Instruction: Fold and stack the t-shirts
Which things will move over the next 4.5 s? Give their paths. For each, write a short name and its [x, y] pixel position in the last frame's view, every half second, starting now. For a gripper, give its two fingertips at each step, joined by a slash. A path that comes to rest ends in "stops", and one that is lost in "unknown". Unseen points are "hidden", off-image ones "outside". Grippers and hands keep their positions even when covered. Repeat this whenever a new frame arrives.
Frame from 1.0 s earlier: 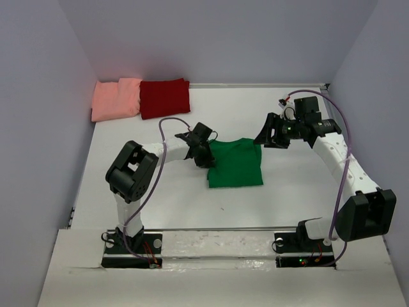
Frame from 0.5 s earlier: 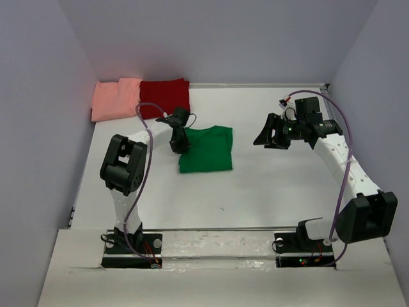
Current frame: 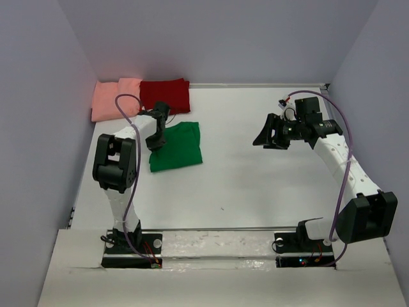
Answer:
folded green t-shirt: [176, 147] [145, 147] [125, 144] [116, 142] [111, 143] stops
robot's left gripper: [153, 150]/[154, 150] [123, 148]/[123, 148] [103, 137]/[103, 137] [101, 138]/[101, 138] [85, 147]/[96, 142] [84, 124]/[98, 118] [111, 136]/[111, 136] [125, 142]/[145, 132] [127, 151]/[148, 142] [127, 153]/[148, 144]
robot's right gripper: [253, 143]/[263, 146] [253, 145]/[262, 148] [253, 148]/[262, 151] [253, 149]/[263, 153] [254, 150]/[263, 154] [253, 151]/[263, 154] [253, 151]/[262, 154] [253, 153]/[262, 156] [258, 156]/[268, 159] [260, 158]/[270, 160]

